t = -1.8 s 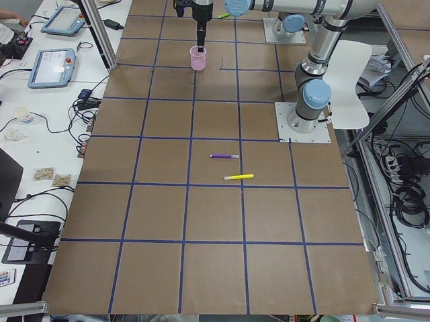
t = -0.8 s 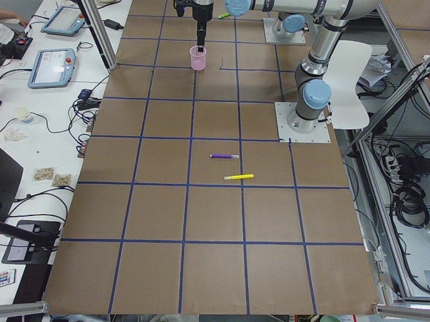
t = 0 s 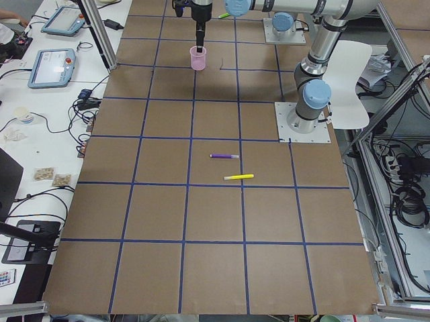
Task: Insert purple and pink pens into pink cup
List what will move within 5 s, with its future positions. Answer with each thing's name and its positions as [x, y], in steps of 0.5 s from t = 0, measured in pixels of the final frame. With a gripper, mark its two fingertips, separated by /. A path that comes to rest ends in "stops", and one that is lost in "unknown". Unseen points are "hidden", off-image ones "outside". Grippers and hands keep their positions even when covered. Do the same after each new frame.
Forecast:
pink pen: hidden hidden hidden hidden hidden hidden hidden hidden [214, 7] [209, 6] [202, 4]
robot's left gripper: [200, 53]/[200, 40] [200, 53]/[200, 40] [200, 54]/[201, 41] [200, 54]/[201, 41] [200, 53]/[200, 40] [199, 53]/[200, 40] [197, 79]/[197, 65] [201, 125]/[202, 108] [210, 156]/[211, 139] [212, 165]/[212, 149] [212, 167]/[213, 150]
robot's right gripper: outside outside outside outside outside/[208, 1] [218, 2]/[209, 3] [218, 5]/[210, 6] [217, 5]/[212, 6] [216, 5]/[213, 5] outside outside

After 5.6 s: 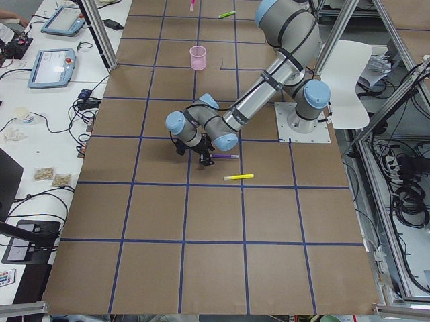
purple pen: [224, 156] [224, 156] [223, 156] [221, 151] [215, 132] [209, 112] [203, 93] [200, 76] [197, 59] [194, 46] [196, 49]
pink pen: [193, 2] [195, 17] [196, 32] [198, 44] [198, 48] [199, 52] stops
robot's left gripper: [214, 163]/[214, 151] [215, 160]/[215, 153] [215, 158]/[215, 155] [212, 156]/[212, 152] [205, 140]/[205, 137] [197, 116]/[197, 112] [189, 88]/[190, 84] [179, 54]/[179, 51] [180, 38]/[179, 35] [186, 40]/[186, 38] [187, 44]/[187, 41]
robot's right gripper: outside [201, 20]/[198, 19] [201, 33]/[199, 33] [203, 34]/[200, 33] [202, 36]/[198, 35] [202, 35]/[190, 32] [195, 8]/[184, 0] outside stops

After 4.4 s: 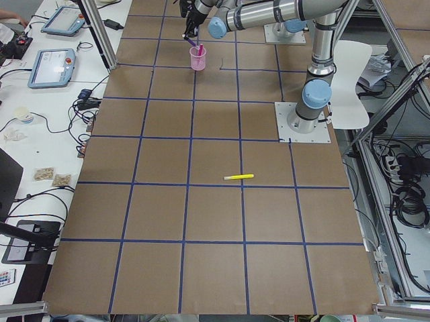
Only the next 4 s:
purple pen: [194, 45] [195, 49] [196, 51] [197, 54] stops
robot's left gripper: [186, 40]/[185, 37] [187, 43]/[187, 40] [191, 48]/[190, 45] [191, 50]/[190, 41] [187, 52]/[187, 40] [198, 57]/[198, 45] [207, 50]/[207, 37] [203, 48]/[204, 34] [197, 48]/[198, 34]

